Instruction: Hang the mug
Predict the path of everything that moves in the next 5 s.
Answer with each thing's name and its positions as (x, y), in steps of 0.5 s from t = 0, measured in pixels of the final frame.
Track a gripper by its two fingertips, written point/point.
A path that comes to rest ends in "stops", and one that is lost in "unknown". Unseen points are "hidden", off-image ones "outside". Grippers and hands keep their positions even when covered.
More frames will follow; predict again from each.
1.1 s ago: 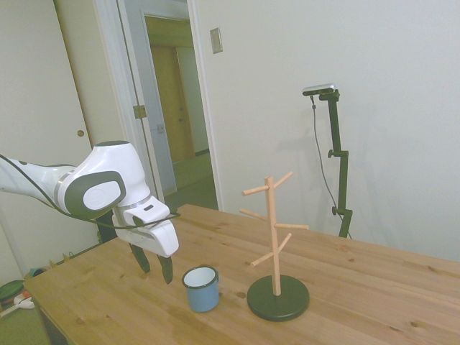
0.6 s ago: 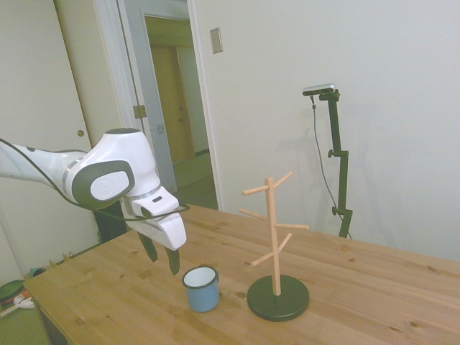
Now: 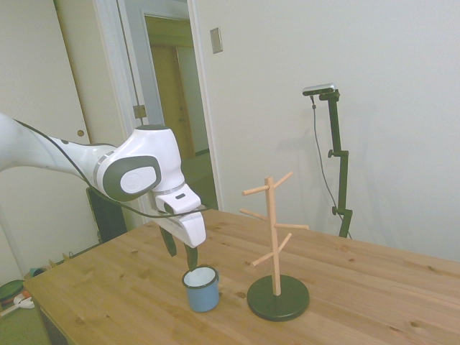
blue enamel mug: (202, 288) (202, 288) (202, 288) (202, 289) (203, 291) (202, 296) (202, 288) (206, 263) (211, 230) (215, 215) (221, 216)
gripper: (191, 266)/(173, 253) (195, 275)/(178, 261) (202, 285)/(185, 271) (200, 288)/(184, 274) (197, 287)/(186, 277) (191, 284)/(190, 283) (192, 270)/(191, 270) (197, 249)/(196, 249) (199, 215)/(199, 215) (204, 202)/(204, 202) (209, 204)/(209, 204)

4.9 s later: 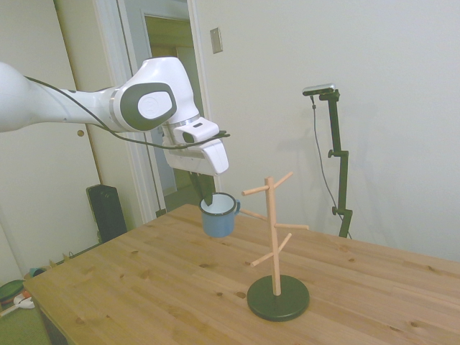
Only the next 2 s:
blue enamel mug: (219, 215) (226, 218) (233, 222) (242, 229) (252, 234)
gripper: (208, 202)/(208, 202) (215, 206)/(215, 205) (224, 208)/(224, 208) (224, 210)/(224, 210) (226, 211)/(220, 209)

